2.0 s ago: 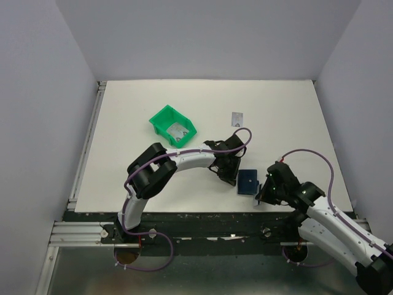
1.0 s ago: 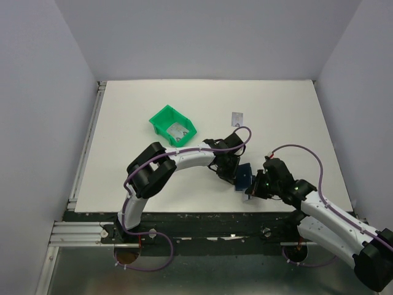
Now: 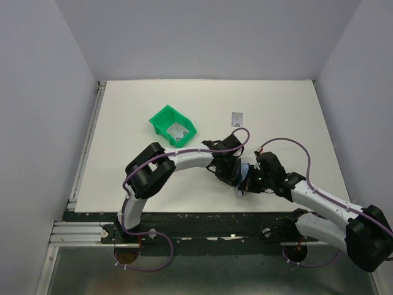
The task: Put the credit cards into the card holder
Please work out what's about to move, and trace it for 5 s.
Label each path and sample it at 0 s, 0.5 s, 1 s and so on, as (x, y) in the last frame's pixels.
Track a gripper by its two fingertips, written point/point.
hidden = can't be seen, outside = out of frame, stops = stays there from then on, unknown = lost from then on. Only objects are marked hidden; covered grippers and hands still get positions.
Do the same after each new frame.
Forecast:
dark blue card holder: (243, 175) (243, 174) (242, 174) (241, 174) (240, 174) (236, 173) (233, 173) (230, 172) (228, 173) (229, 173) (232, 172)
silver credit card: (240, 186) (240, 185) (239, 185) (239, 185) (239, 185) (239, 185) (238, 184) (235, 179) (234, 175) (236, 171) (243, 168)
robot's left gripper: (232, 184)/(233, 184) (227, 168)/(228, 169) (241, 157)/(241, 157) (245, 162)/(245, 162) (241, 170)/(241, 170) (230, 173)/(230, 173) (222, 172)/(222, 172) (222, 173)/(222, 173) (225, 177)/(225, 177) (227, 178)/(227, 178) (228, 178)/(228, 178)
robot's right gripper: (239, 188)/(239, 188) (239, 187)/(239, 187) (238, 187)/(238, 187) (238, 187)/(238, 187) (238, 187)/(238, 187) (238, 188)/(238, 188) (238, 188)/(238, 188) (235, 180)/(235, 180) (233, 176)/(233, 176) (236, 172)/(236, 172) (242, 170)/(242, 170)

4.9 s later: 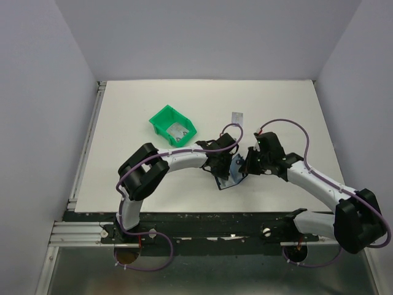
silver credit card: (242, 168) (247, 167) (247, 167) (242, 169) (238, 170) (237, 171) stops
robot's right gripper: (240, 170)/(240, 170) (248, 170)/(248, 170) (248, 173)/(248, 173) (246, 173)/(246, 173) (241, 172)/(241, 172) (237, 174)/(237, 174) stops

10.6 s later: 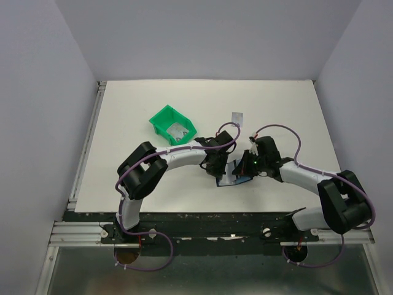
silver credit card: (232, 170) (231, 171) (238, 168) (240, 165) (237, 164) (235, 166) (234, 167) (235, 168) (243, 164) (240, 170) (237, 177)
robot's left gripper: (221, 178)/(221, 178) (221, 178)/(221, 178) (221, 178)/(221, 178) (221, 178)/(221, 178) (221, 178)/(221, 178) (221, 178)/(221, 178) (221, 178)/(221, 178) (221, 178)/(221, 178) (222, 177)/(222, 177) (221, 177)/(221, 177) (210, 168)/(210, 168)
robot's right gripper: (233, 173)/(233, 173) (229, 174)/(229, 174) (241, 170)/(241, 170) (241, 167)/(241, 167) (237, 167)/(237, 167) (235, 167)/(235, 167) (233, 170)/(233, 170) (237, 169)/(237, 169) (244, 166)/(244, 166) (240, 172)/(240, 172) (238, 179)/(238, 179)

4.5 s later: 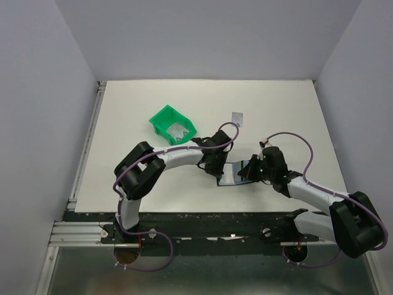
silver credit card: (239, 171) (237, 178) (237, 179) (236, 180) (236, 179) (241, 178) (249, 173) (249, 179) (243, 179) (238, 177) (236, 177)
robot's left gripper: (220, 177)/(220, 177) (211, 168)/(211, 168) (209, 165)/(209, 165) (220, 136)/(220, 136) (234, 165)/(234, 165) (231, 170)/(231, 170) stops
robot's right gripper: (240, 173)/(240, 173) (238, 180)/(238, 180) (237, 182)/(237, 182) (237, 182)/(237, 182) (237, 181)/(237, 181) (241, 180)/(241, 180) (249, 175)/(249, 175) (250, 182)/(250, 182) (242, 181)/(242, 181) (237, 180)/(237, 180) (237, 180)/(237, 180)

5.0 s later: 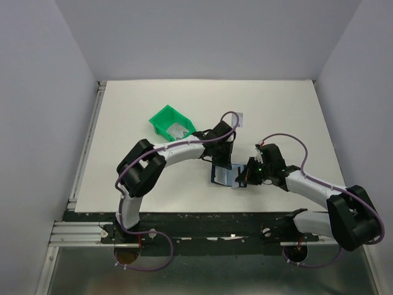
silver credit card: (236, 177) (236, 177) (240, 178) (248, 180) (247, 178) (245, 180) (245, 182) (245, 183) (245, 183) (241, 183) (238, 181)
robot's right gripper: (237, 180)/(237, 180) (237, 180)/(237, 180) (241, 180)/(241, 180) (248, 183)/(248, 183) (248, 179)/(248, 179) (245, 183)/(245, 183) (245, 184)/(245, 184) (246, 185)/(246, 185) (245, 185)/(245, 185) (241, 185)/(241, 185) (239, 183)/(239, 183)

